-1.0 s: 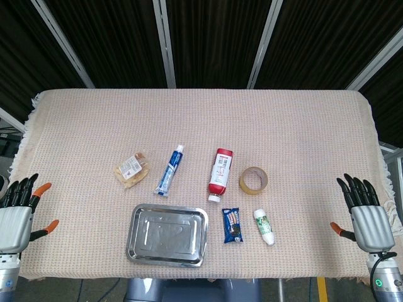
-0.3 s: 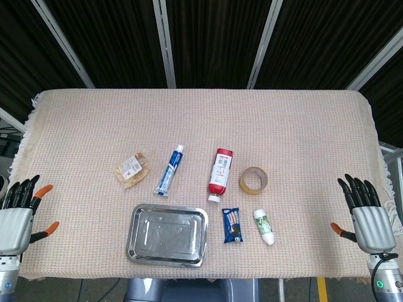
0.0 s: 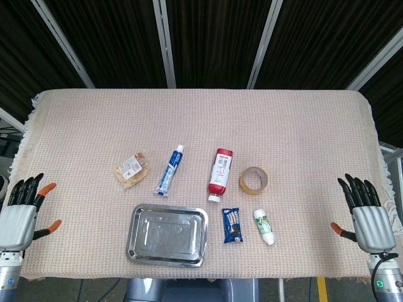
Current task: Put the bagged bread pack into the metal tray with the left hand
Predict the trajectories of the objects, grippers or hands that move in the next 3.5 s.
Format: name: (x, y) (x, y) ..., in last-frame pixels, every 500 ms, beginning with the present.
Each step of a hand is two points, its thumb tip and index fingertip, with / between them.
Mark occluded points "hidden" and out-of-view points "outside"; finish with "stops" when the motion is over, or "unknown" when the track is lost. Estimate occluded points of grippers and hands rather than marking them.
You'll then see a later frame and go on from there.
bagged bread pack: (132, 171) (132, 171) (132, 171) (135, 170) (139, 175) (146, 196) (157, 224) (161, 235)
left robot hand: (60, 221)/(55, 184) (84, 208)/(87, 167) (115, 186)/(123, 147) (130, 185)/(138, 151) (135, 189)/(144, 160) (139, 210)/(153, 177) (149, 234)/(165, 194) (123, 227)/(130, 186)
right robot hand: (332, 223)/(338, 179) (332, 226)/(338, 181) (336, 226)/(344, 182) (340, 227)/(348, 182) stops

